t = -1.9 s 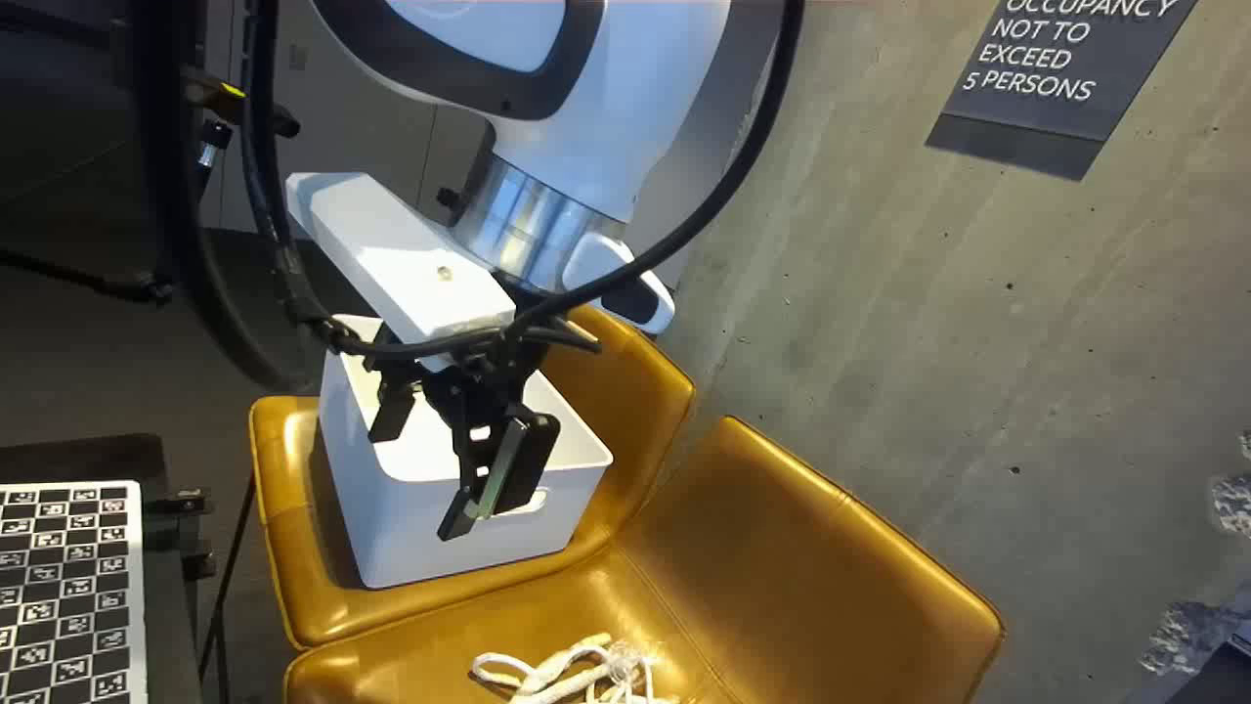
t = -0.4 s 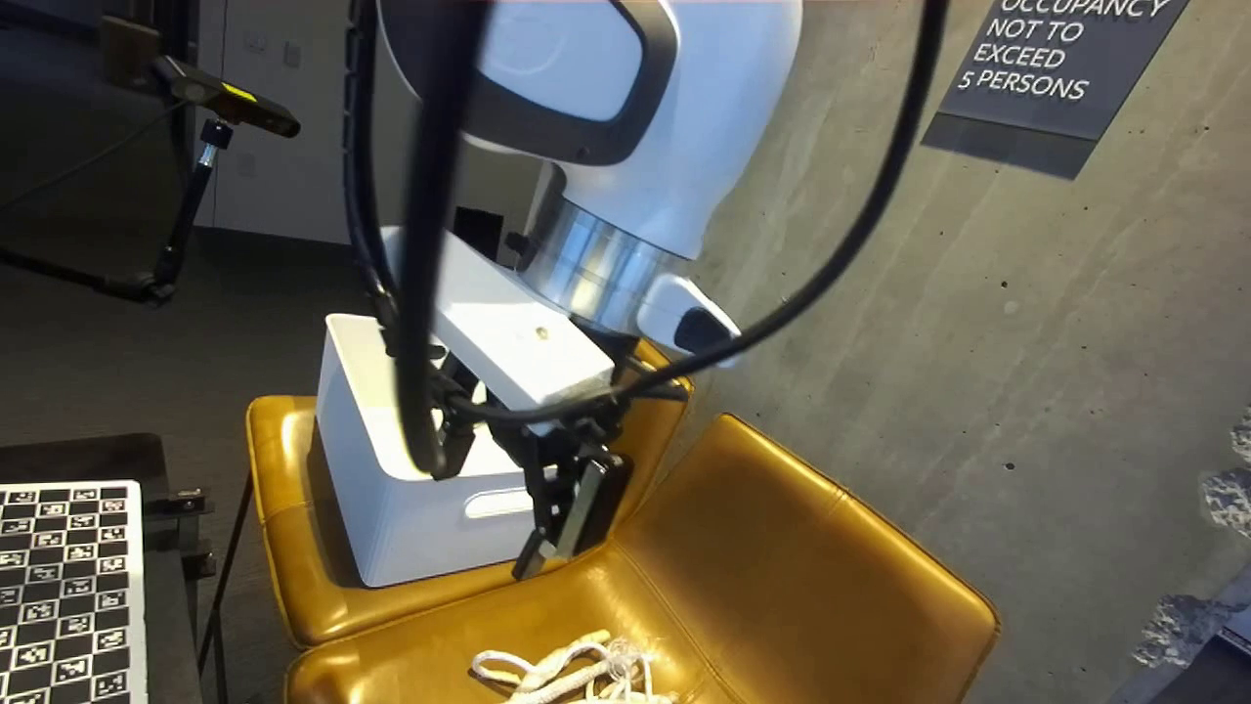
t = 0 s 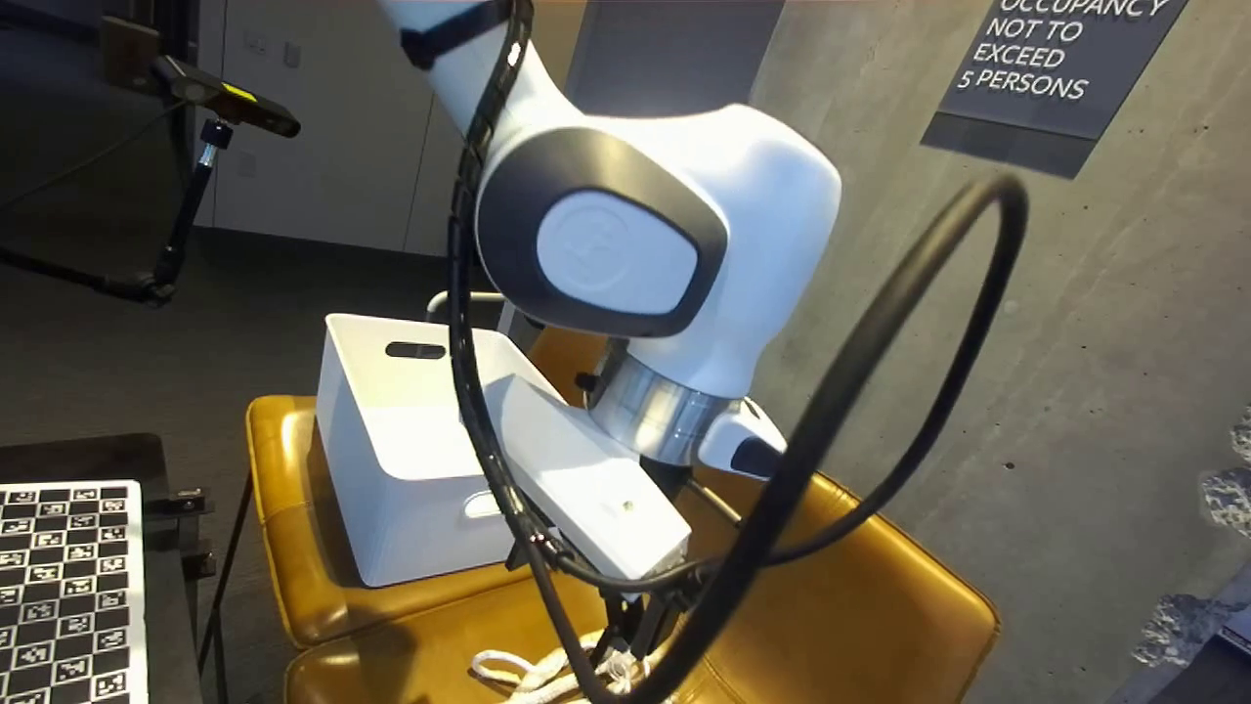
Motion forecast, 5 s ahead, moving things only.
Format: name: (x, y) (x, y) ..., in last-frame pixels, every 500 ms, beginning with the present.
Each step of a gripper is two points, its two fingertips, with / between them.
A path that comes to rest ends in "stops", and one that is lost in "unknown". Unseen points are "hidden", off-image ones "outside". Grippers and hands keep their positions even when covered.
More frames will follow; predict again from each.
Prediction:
short frayed white rope: (555, 669) (555, 669) (555, 669) (555, 669) (555, 669) (555, 669) (555, 673) (583, 636) (625, 501) (568, 410) (510, 319)
gripper: (596, 658)/(518, 571) (598, 650)/(538, 584) (563, 648)/(524, 581) (516, 655)/(495, 587) (506, 667)/(481, 600) outside/(481, 651) (497, 700)/(493, 686) (551, 639)/(550, 636) (612, 473)/(610, 471) (611, 260)/(609, 259) (511, 288)/(509, 287)

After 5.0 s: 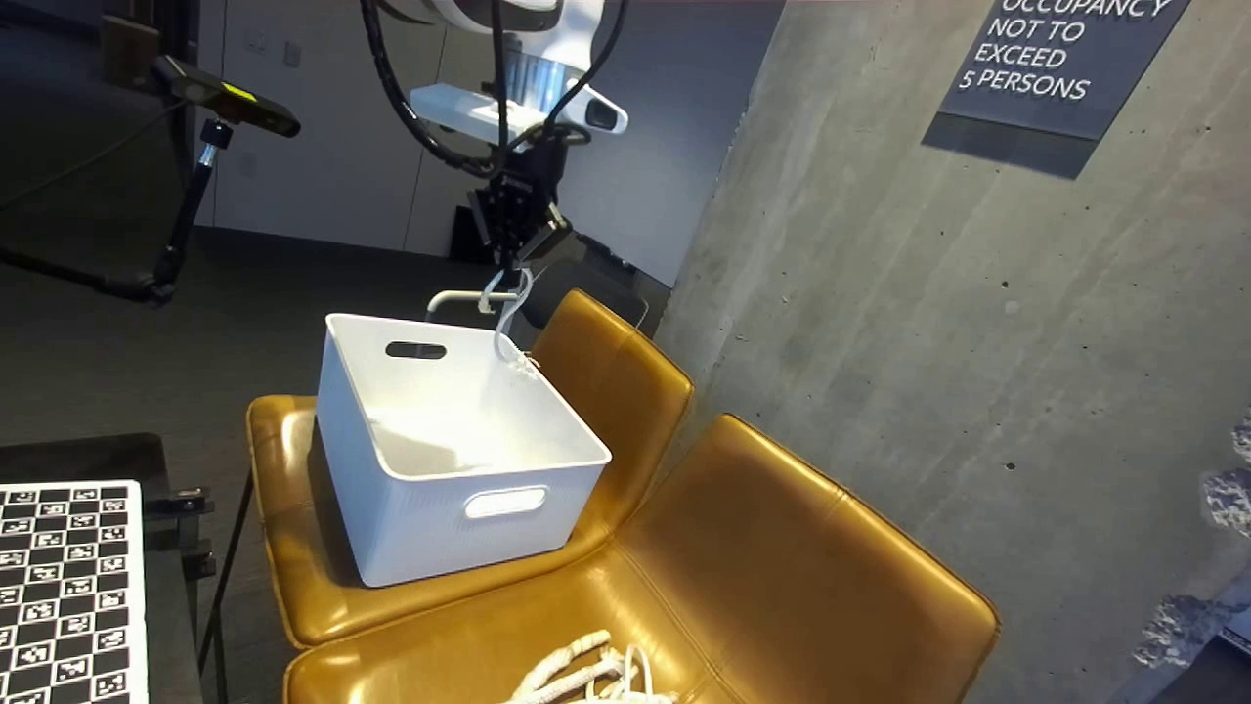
short frayed white rope: (510, 319) (453, 427) hidden hidden hidden hidden hidden hidden hidden (434, 463) (434, 463)
long thick white rope: (555, 692) (555, 692) (555, 692) (555, 692) (555, 692) (555, 692) (555, 692) (560, 625) (565, 548) (570, 471) (549, 425)
long thin frayed white rope: (598, 696) (598, 696) (598, 696) (598, 696) (598, 696) (598, 696) (598, 696) (588, 692) (577, 686) (566, 681) (565, 681)
gripper: (511, 288)/(509, 287) (506, 343)/(477, 327) (554, 518)/(480, 467) (460, 643)/(384, 579) outside/(331, 672) outside outside outside (540, 591)/(540, 591) (651, 364)/(651, 364) (640, 154)/(640, 154)

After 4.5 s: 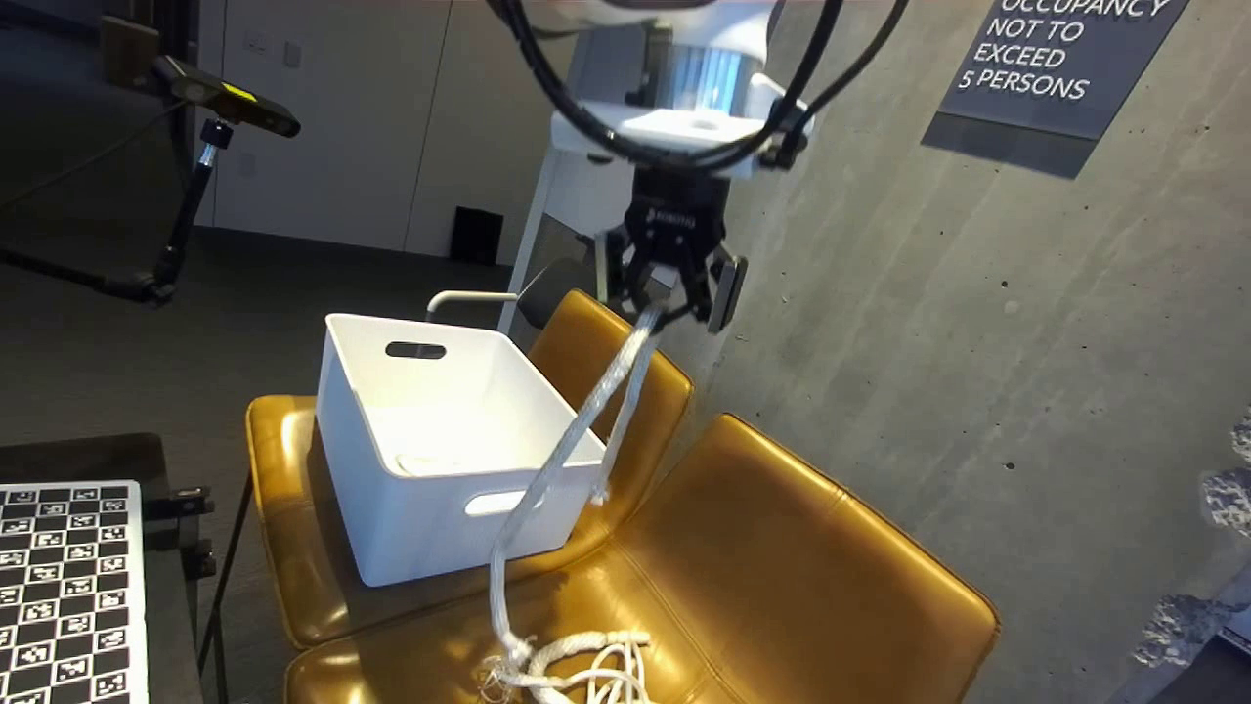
long thick white rope: (571, 465) (547, 422) (523, 379) (478, 407) (465, 485) stops
gripper: (655, 348)/(655, 348) (635, 145)/(635, 145) (571, 135)/(571, 135) (546, 238)/(524, 231) (582, 339)/(517, 313) (598, 514)/(510, 466) (594, 633)/(508, 579) (567, 680)/(491, 630) outside/(471, 656) outside/(492, 684) (511, 678)/(509, 677)

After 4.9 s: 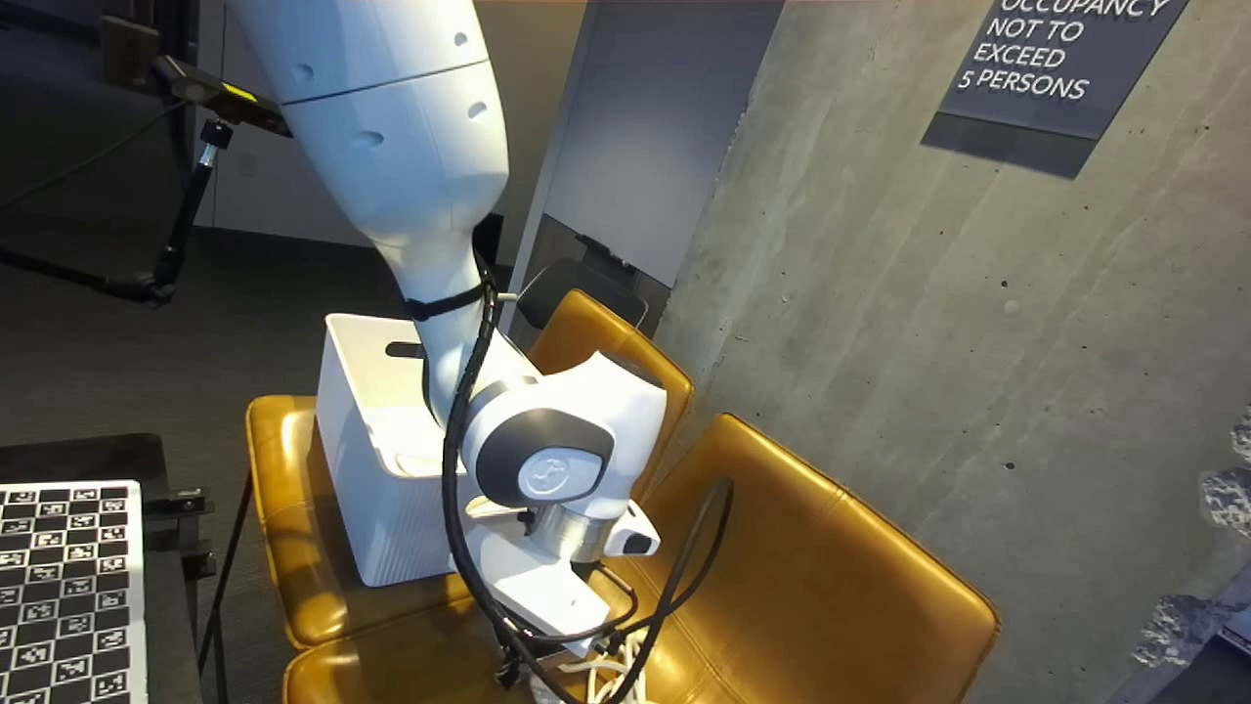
long thin frayed white rope: (582, 682) (593, 606) (605, 530) (583, 432) (477, 319) (399, 290) (431, 350) (462, 410) (451, 439) (428, 448) (428, 448)
gripper: (509, 683)/(507, 682) (562, 600)/(560, 599) (630, 409)/(628, 408) (575, 211)/(573, 211) (440, 102)/(438, 102) (447, 159)/(445, 159) (517, 298)/(515, 298) (513, 337)/(510, 337) (542, 386)/(504, 375) (598, 447)/(523, 421) (609, 549)/(526, 519)

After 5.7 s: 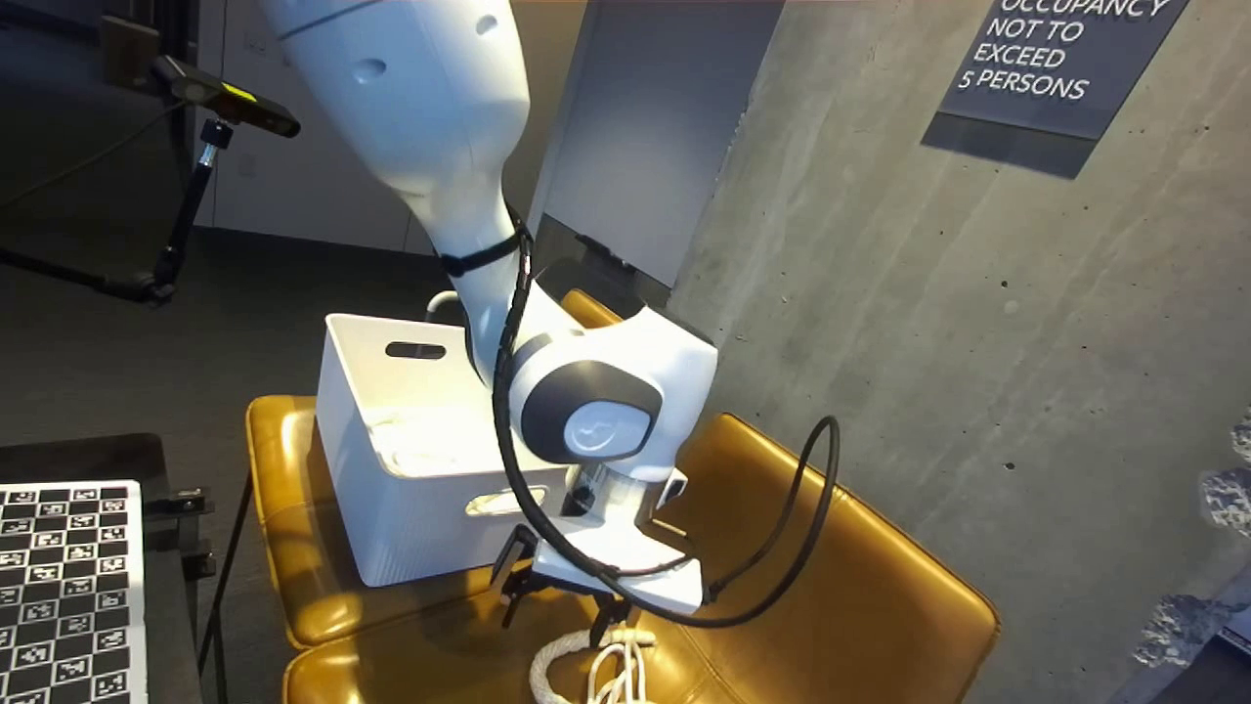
thick white rope with taped ends: (577, 671) (577, 671) (582, 677) (637, 669) (661, 615) (638, 492) (581, 391) (529, 344) (496, 309) (444, 260) (440, 318)
coiled thin white cord: (620, 682) (620, 682) (620, 682) (627, 684) (635, 684) (645, 683) stops
gripper: (591, 640)/(511, 621) (578, 698)/(503, 690) (570, 702)/(536, 700) (576, 694)/(566, 694) (687, 565)/(676, 565) (687, 360)/(675, 361) (564, 245)/(554, 246) (492, 185)/(483, 186) (474, 157)/(465, 158) (449, 136)/(440, 137) (447, 227)/(437, 227)

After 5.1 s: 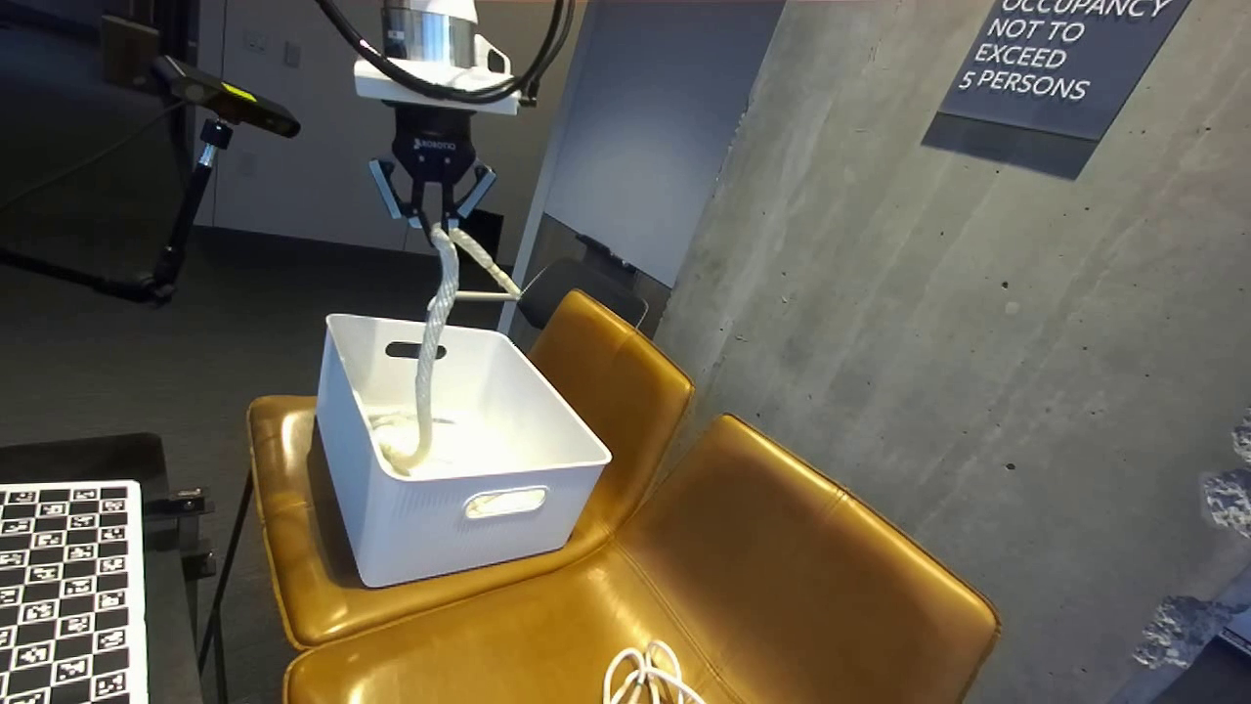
thick white rope with taped ends: (442, 340) (438, 421) (440, 459) stops
coiled thin white cord: (649, 682) (649, 682) (649, 682) (649, 682) (649, 682) (649, 682) (646, 689) hidden hidden hidden (590, 694)
gripper: (445, 248)/(435, 248) (460, 290)/(436, 288) (511, 356)/(440, 347) (583, 493)/(485, 477) (664, 602)/(570, 584) (694, 654)/(611, 640) (702, 692)/(625, 681) outside outside outside (607, 682)/(607, 682)

